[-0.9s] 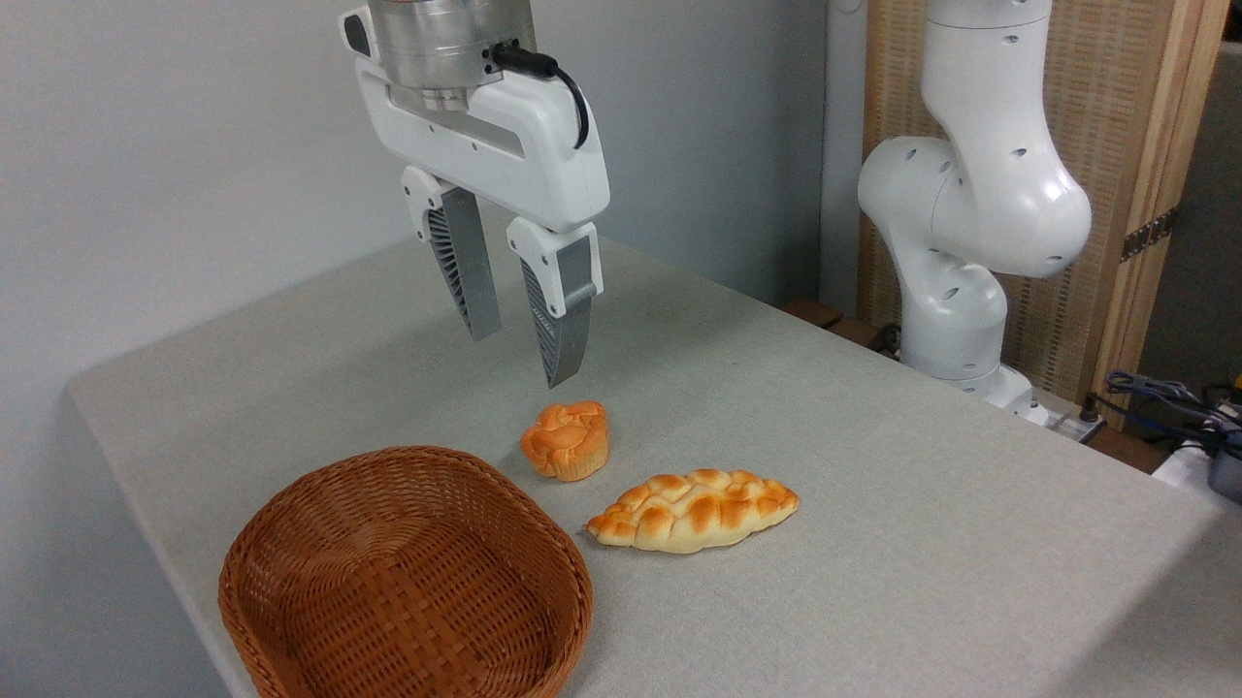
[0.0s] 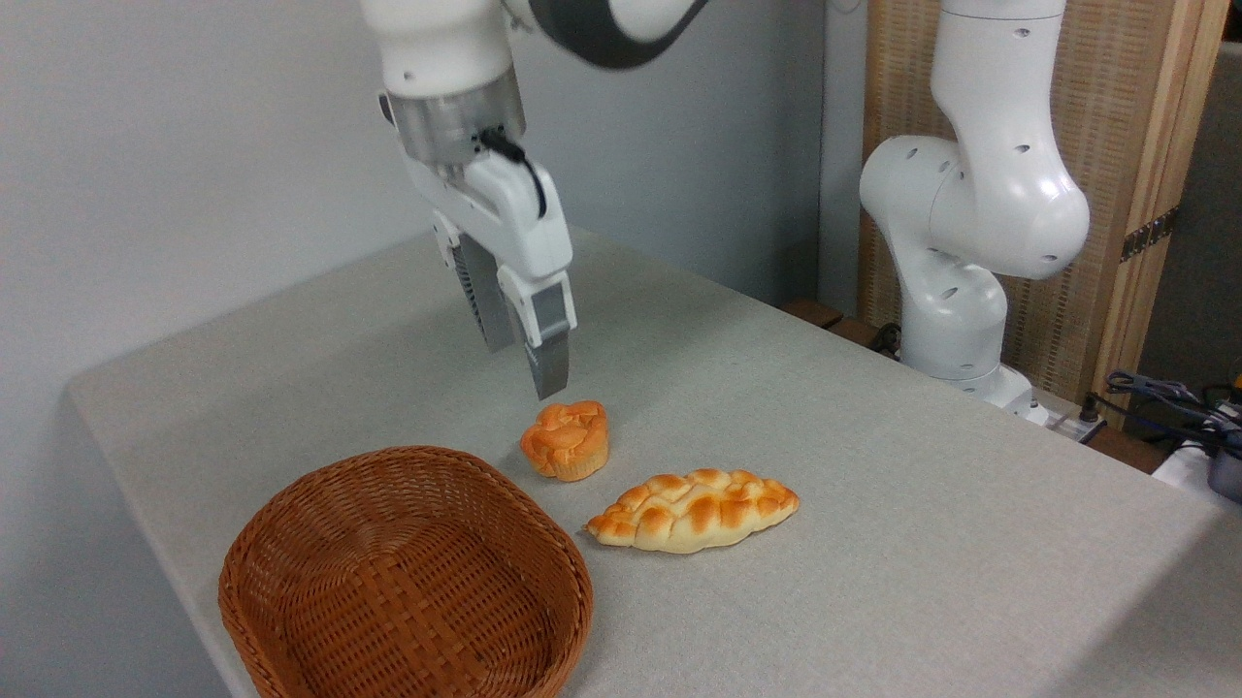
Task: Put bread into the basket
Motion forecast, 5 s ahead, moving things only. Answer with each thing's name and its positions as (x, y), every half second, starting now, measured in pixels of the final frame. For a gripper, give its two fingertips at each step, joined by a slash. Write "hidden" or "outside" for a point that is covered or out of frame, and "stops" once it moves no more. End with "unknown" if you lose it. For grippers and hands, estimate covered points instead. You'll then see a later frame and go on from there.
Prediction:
small orange muffin-shaped bread: (565, 440) (565, 440) (565, 440) (565, 439) (565, 438) (565, 436) (561, 420) (515, 408) (397, 458) (362, 534) (325, 613)
white gripper with gray fingers: (551, 396)/(499, 349) (562, 431)/(523, 384) (568, 454)/(544, 407) (565, 451)/(548, 412) (562, 444)/(551, 418) (559, 438)/(553, 423) (555, 420)/(549, 405) (510, 406)/(505, 391) (394, 453)/(391, 435) (365, 513)/(361, 485) (386, 497)/(367, 443)

